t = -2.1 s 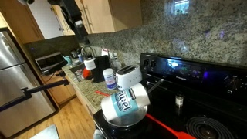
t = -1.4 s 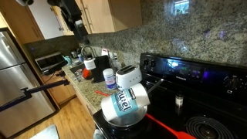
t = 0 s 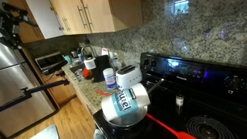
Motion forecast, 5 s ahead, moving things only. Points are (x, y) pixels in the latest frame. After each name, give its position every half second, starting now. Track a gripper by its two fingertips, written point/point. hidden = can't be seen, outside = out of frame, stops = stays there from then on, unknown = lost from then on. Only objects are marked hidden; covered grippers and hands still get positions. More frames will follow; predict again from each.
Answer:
gripper: (37, 27)/(31, 48) (35, 21)/(30, 42) (39, 10)/(36, 30) (39, 11)/(36, 31) (39, 11)/(36, 31) outside/(28, 15) outside outside outside outside outside

